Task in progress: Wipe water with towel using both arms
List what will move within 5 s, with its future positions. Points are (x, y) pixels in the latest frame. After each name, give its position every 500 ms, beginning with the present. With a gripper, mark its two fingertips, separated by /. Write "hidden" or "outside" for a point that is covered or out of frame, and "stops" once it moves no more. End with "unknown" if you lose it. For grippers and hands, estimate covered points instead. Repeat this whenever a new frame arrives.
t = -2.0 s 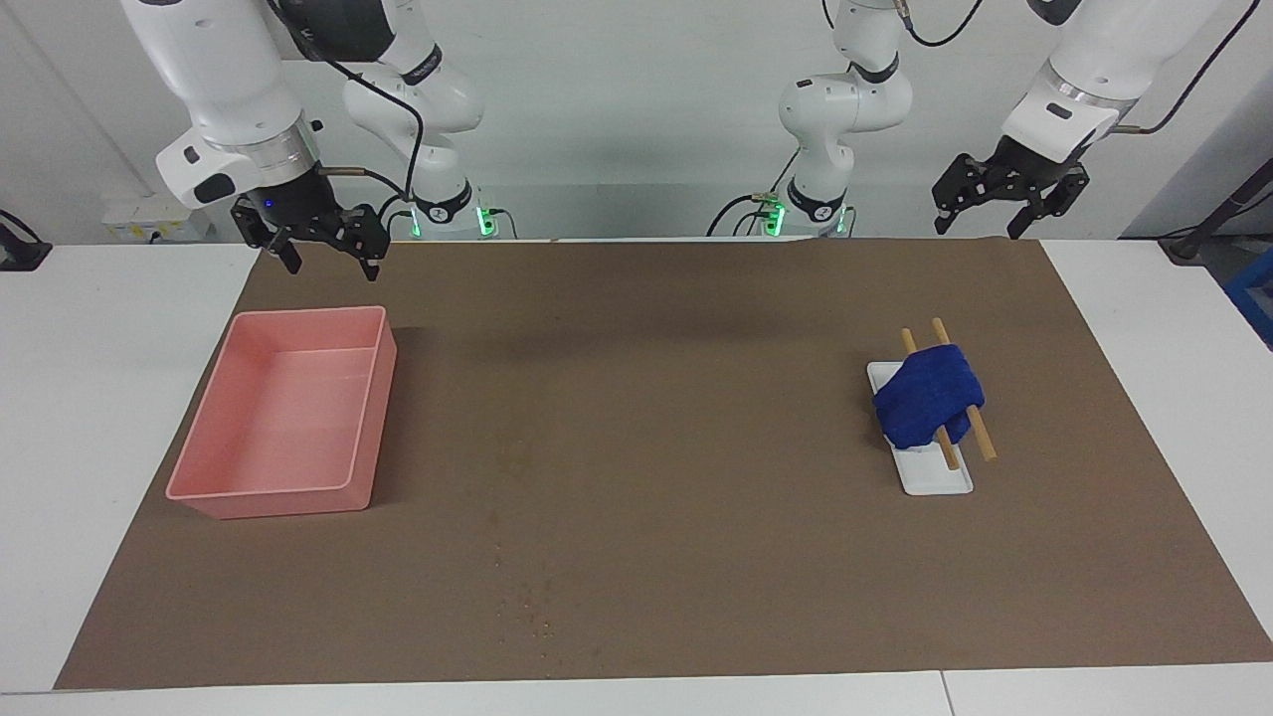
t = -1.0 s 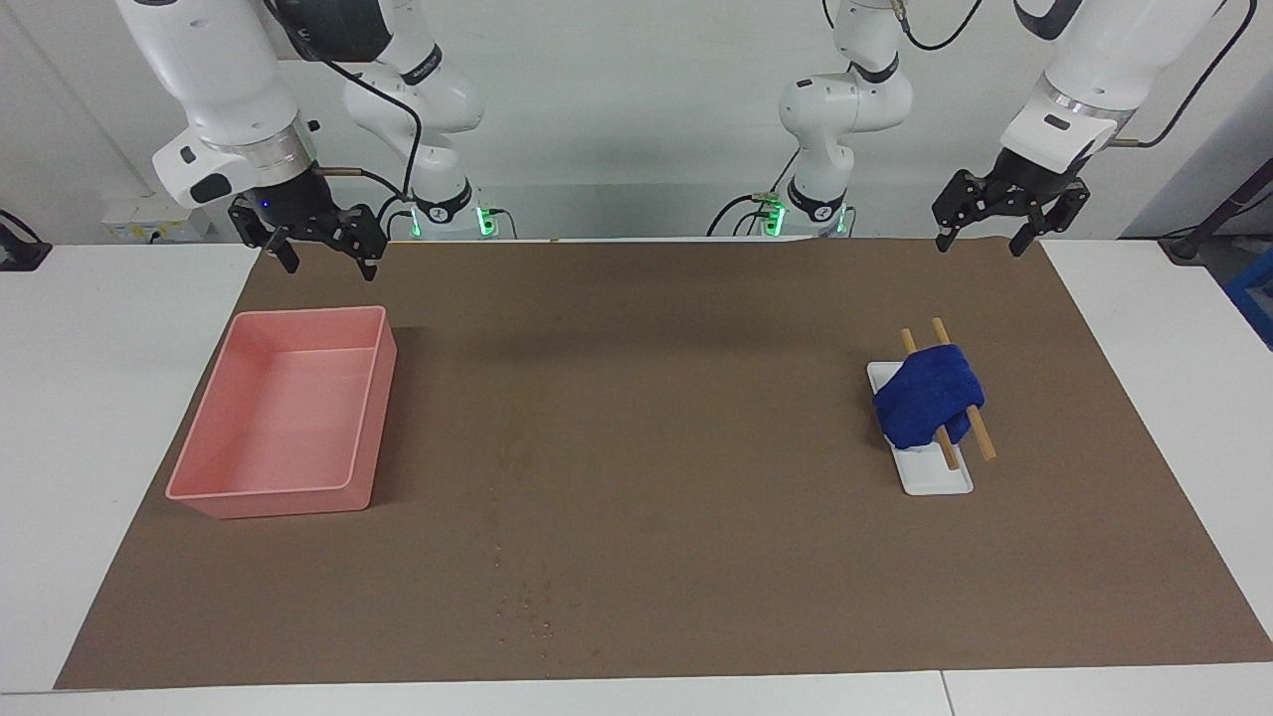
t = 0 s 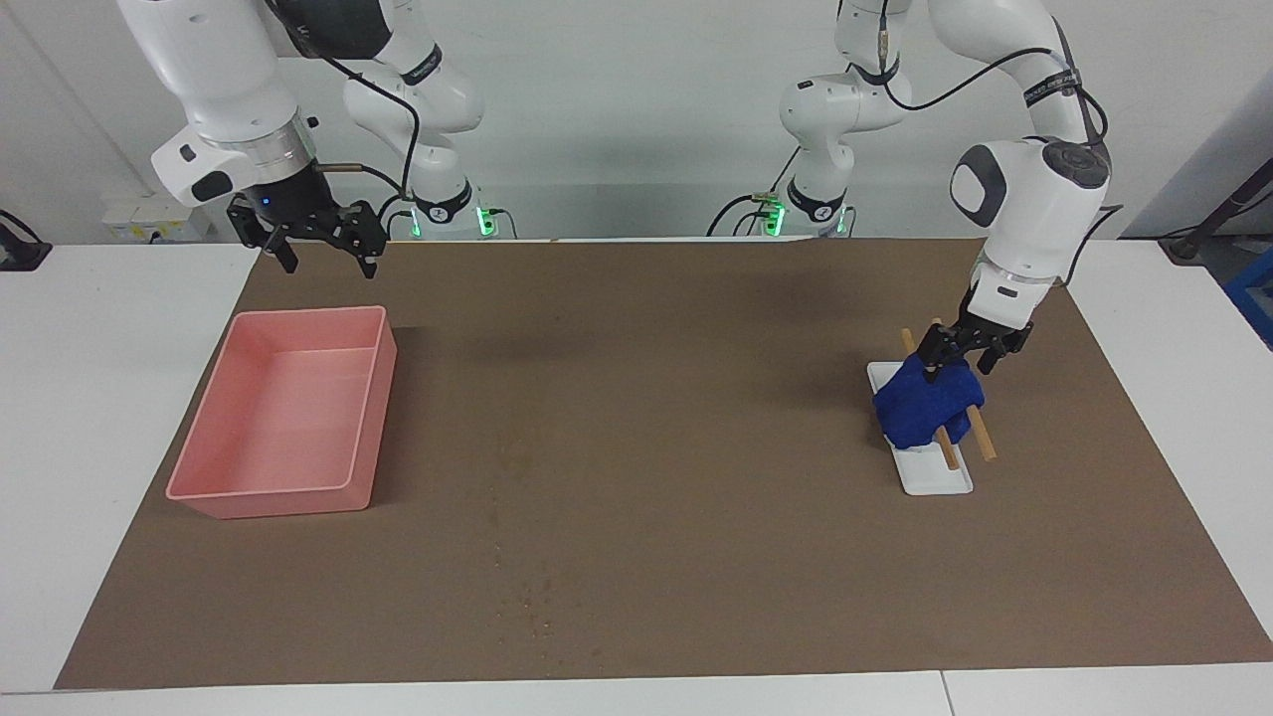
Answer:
blue towel: (929, 396) (929, 396) (929, 396) (929, 394) (935, 387) (910, 370) (823, 337) (706, 332) (674, 325) (624, 315) (611, 314)
robot's left gripper: (937, 384)/(985, 375) (937, 388)/(985, 378) (941, 390)/(977, 383) (958, 387)/(975, 383) (968, 380)/(976, 379) (952, 341)/(958, 338) (827, 314)/(828, 309) (742, 314)/(740, 307) (684, 301)/(681, 294) (653, 292)/(650, 285) (633, 282)/(631, 275)
robot's right gripper: (296, 267)/(369, 272) (296, 267)/(369, 272) (296, 267)/(369, 272) (296, 267)/(369, 272) (295, 267)/(368, 272) (300, 266)/(373, 272) (364, 258)/(426, 273) (475, 250)/(516, 279) (569, 265)/(585, 307) (592, 280)/(603, 325) (602, 305)/(606, 322)

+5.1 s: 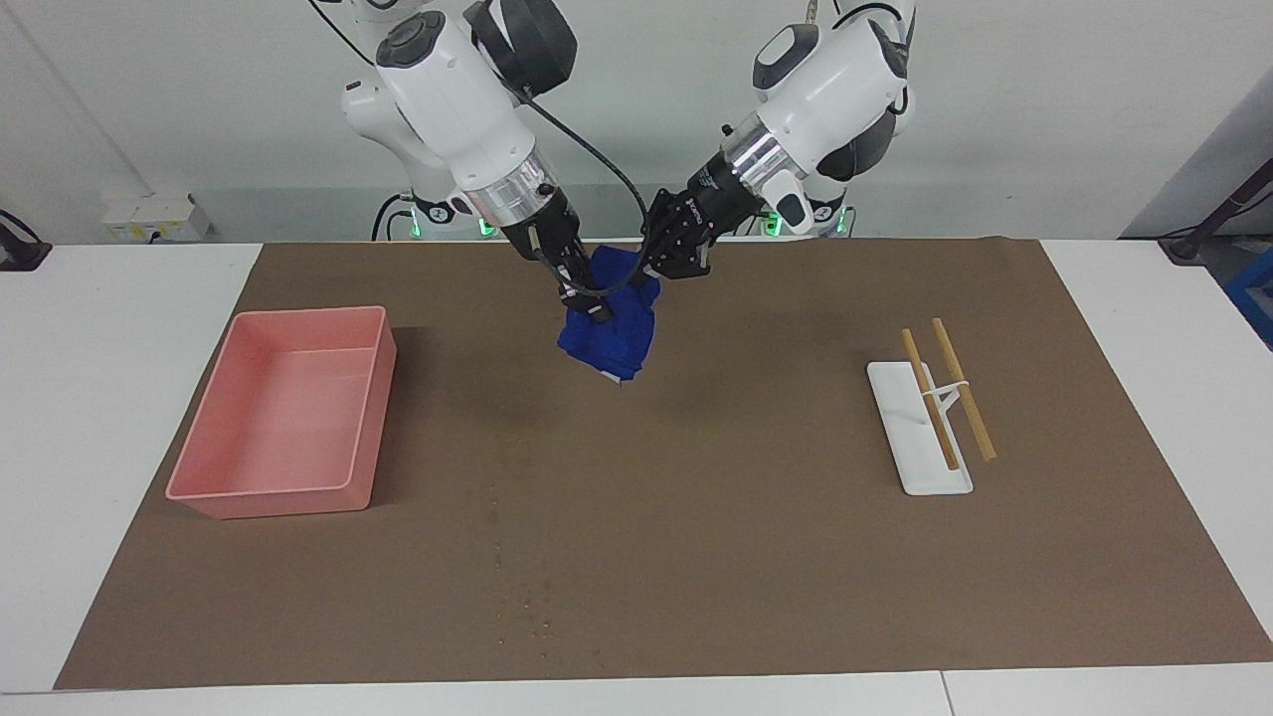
blue towel: (609, 314) (602, 316) (576, 337) (515, 406) (508, 442) (508, 417) (506, 383) (459, 347) (363, 331) (314, 354) (304, 379)
robot's left gripper: (633, 282)/(630, 275) (630, 279)/(627, 271) (671, 309)/(668, 278) (752, 329)/(786, 309) (828, 311)/(892, 309) (915, 287)/(981, 285) (937, 276)/(1004, 274) (937, 264)/(1003, 263) stops
robot's right gripper: (603, 309)/(605, 319) (592, 311)/(595, 316) (537, 340)/(541, 343) (510, 408)/(515, 411) (497, 441)/(501, 444) (495, 411)/(499, 414) (493, 368)/(498, 372) (462, 332)/(466, 336) (348, 324)/(353, 328) (268, 345)/(273, 347) (294, 377)/(298, 380)

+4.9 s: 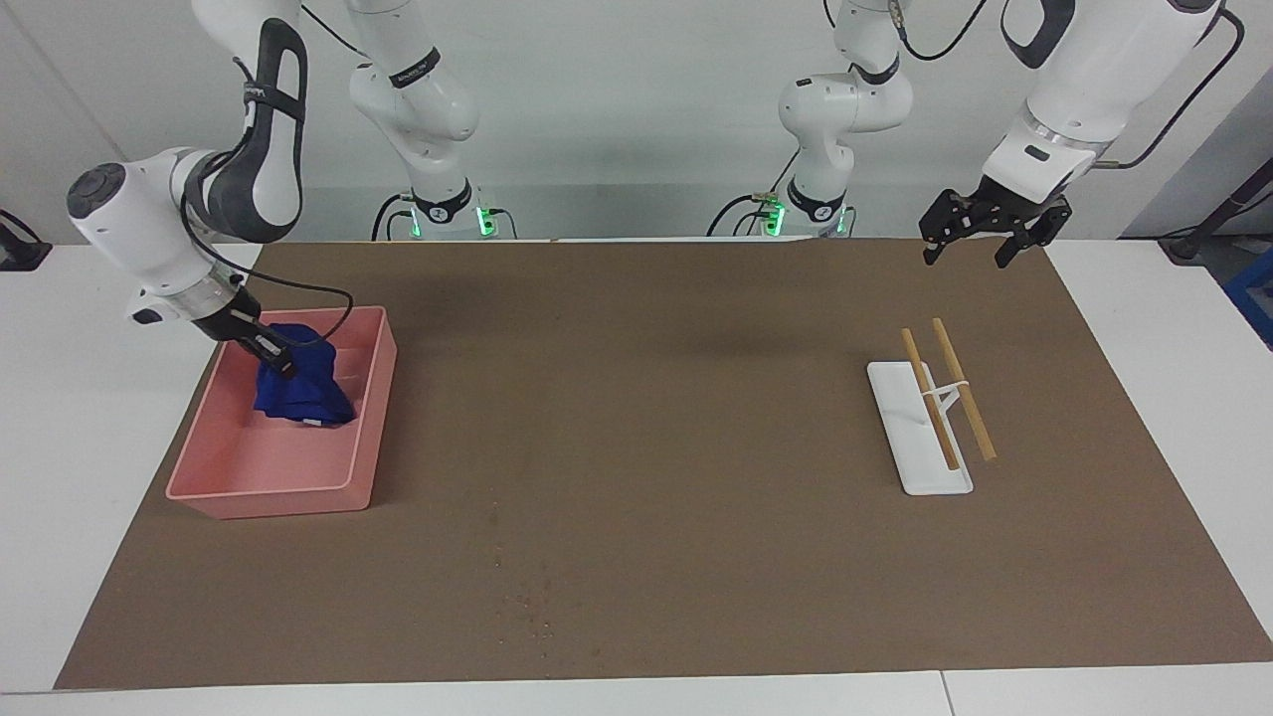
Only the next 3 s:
robot's right gripper: (288, 372)/(292, 375) (294, 373)/(308, 383) (256, 344)/(293, 365) (257, 287)/(318, 302) (307, 266)/(379, 272) (292, 253)/(365, 260) (293, 251)/(365, 258)

